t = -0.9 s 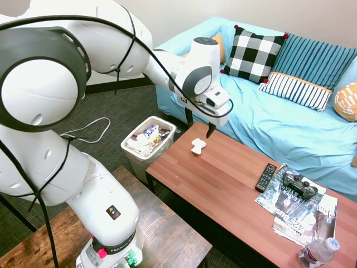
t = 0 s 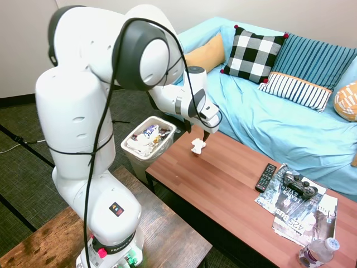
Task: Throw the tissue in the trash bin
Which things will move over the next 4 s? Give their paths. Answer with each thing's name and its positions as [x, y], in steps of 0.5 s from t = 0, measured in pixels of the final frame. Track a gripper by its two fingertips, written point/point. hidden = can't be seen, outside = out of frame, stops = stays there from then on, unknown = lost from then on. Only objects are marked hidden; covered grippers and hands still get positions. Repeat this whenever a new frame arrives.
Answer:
crumpled white tissue: [198, 146] [198, 146] [198, 147] [198, 147] [198, 148] [190, 129] [164, 119] [156, 123] [152, 128]
gripper: [204, 139]/[191, 131] [203, 145]/[191, 138] [205, 148]/[194, 140] [204, 148]/[195, 142] [202, 148]/[198, 144] [193, 129]/[193, 129] [164, 115]/[164, 114] [152, 121]/[152, 121] [153, 122]/[151, 122]

